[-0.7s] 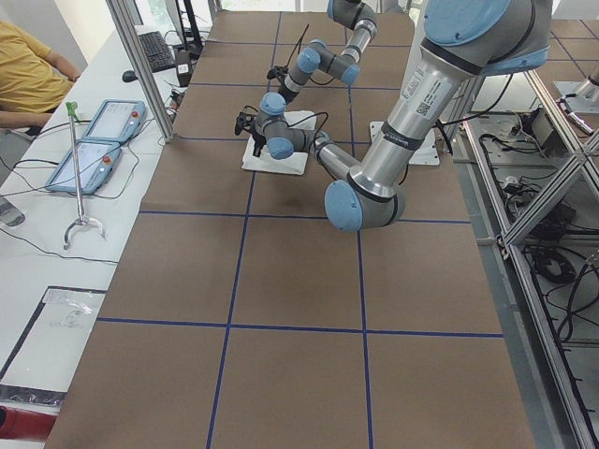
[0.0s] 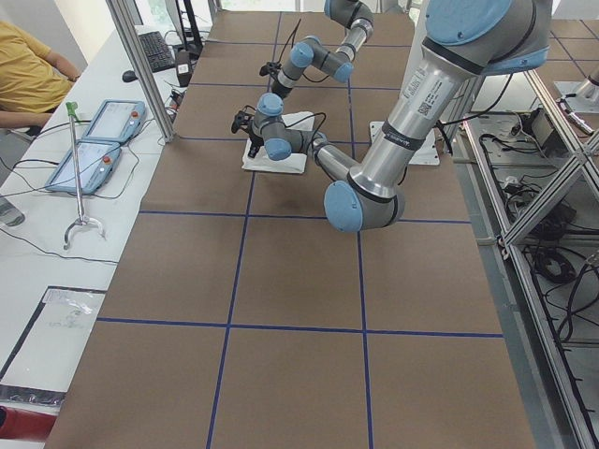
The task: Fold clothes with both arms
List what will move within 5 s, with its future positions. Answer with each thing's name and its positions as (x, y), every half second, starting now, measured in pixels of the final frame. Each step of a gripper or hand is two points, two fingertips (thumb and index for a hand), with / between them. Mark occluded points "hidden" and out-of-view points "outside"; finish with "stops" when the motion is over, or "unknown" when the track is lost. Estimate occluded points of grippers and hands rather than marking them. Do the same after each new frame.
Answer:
robot's left gripper: (249, 159)/(253, 151) (238, 166)/(250, 150) (237, 167)/(250, 151) (238, 165)/(250, 149) (244, 163)/(255, 146) (260, 165)/(269, 149) (244, 166)/(251, 150) (207, 173)/(214, 158) (209, 167)/(218, 152) (217, 166)/(232, 152) (204, 205)/(228, 191)
robot's right gripper: (263, 115)/(269, 112) (271, 126)/(281, 118) (268, 136)/(278, 125) (240, 126)/(250, 115) (222, 108)/(232, 97) (225, 104)/(234, 93) (225, 103)/(235, 93) (227, 104)/(236, 93) (231, 102)/(239, 91) (245, 68)/(248, 58) (268, 25)/(267, 16)

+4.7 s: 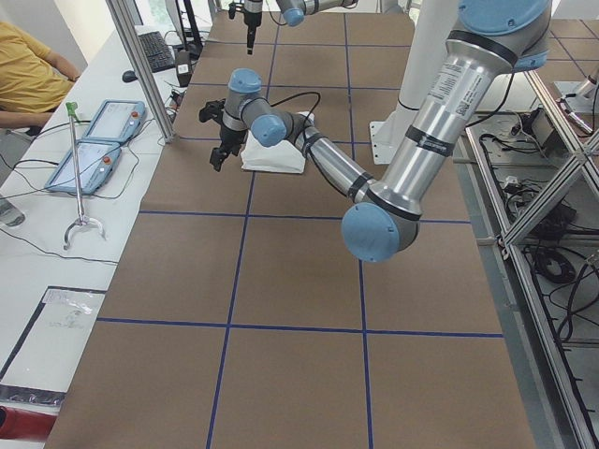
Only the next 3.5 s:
person's hand: outside outside outside outside outside (55, 81)/(58, 89) (68, 88)/(73, 102) (76, 93)/(82, 109)
robot's left gripper: (214, 177)/(233, 164) (207, 240)/(232, 223) (241, 324)/(257, 292) (267, 327)/(276, 293) (266, 321)/(276, 287) (266, 317)/(276, 283) stops
robot's right gripper: (255, 45)/(256, 35) (279, 17)/(278, 8) (301, 14)/(302, 6) (308, 15)/(309, 8) stops

